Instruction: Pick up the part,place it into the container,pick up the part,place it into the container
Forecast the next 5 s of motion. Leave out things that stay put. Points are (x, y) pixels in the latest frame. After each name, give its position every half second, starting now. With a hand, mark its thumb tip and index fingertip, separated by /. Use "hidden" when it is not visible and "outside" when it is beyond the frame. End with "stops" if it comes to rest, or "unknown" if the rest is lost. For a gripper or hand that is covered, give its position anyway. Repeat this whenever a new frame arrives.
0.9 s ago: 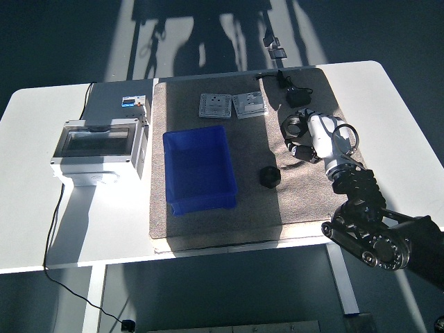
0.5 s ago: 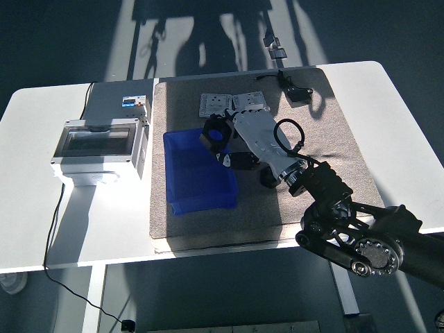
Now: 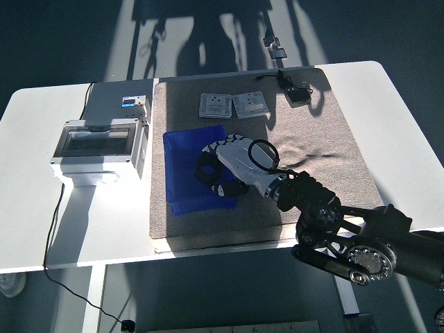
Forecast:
large black hex nut: (207, 169) (219, 161) stops
small black hex nut: hidden (270, 177) (270, 177) (270, 177) (263, 147) (234, 152) (214, 171) (214, 187) stops
five-fingered robot hand: (209, 184)/(203, 152) (211, 167)/(210, 126) (251, 187)/(256, 145) (269, 190)/(268, 158) (262, 159)/(262, 134) (236, 165)/(230, 138) (211, 179)/(206, 139) (219, 171)/(229, 118) (284, 144)/(305, 106) (346, 132)/(352, 116) (344, 138)/(346, 126)

